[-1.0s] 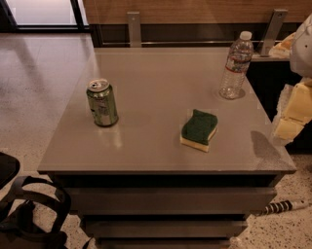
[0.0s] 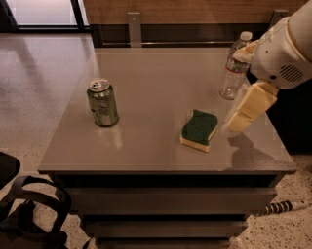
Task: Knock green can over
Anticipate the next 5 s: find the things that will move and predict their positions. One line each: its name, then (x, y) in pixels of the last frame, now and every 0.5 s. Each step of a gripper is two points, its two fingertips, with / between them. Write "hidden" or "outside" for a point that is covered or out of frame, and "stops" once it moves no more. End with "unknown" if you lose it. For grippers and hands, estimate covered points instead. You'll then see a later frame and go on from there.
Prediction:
green soda can: (102, 103) (102, 103) (102, 103) (102, 103) (102, 103) (102, 103) (102, 103) (102, 103) (102, 103) (100, 102) (95, 95)
robot gripper: (227, 131)/(234, 56) (177, 130)/(196, 63) (139, 135)/(168, 77) (121, 129)/(156, 74) (108, 119)/(146, 67) (98, 116)/(137, 65) (89, 116)/(129, 68) (83, 116)/(121, 75) (87, 103)/(106, 85) (84, 101)/(102, 83) (78, 96)/(96, 75)

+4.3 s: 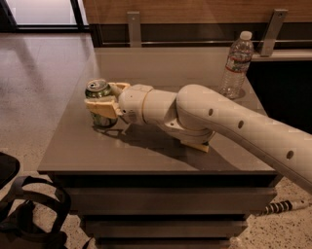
green soda can: (101, 104) (97, 97) (92, 90) (92, 82) (102, 71) (112, 78) (121, 86) (123, 94) (110, 105) (102, 113) (102, 113)
robot gripper: (86, 103)/(104, 85) (80, 98)/(98, 77) (74, 92)/(92, 70) (74, 86)/(90, 62) (83, 78)/(95, 55) (94, 86)/(104, 65) (106, 95)/(114, 74) (109, 105)/(117, 85) (97, 116)/(105, 96) (89, 124)/(98, 104) (89, 124)/(98, 104)

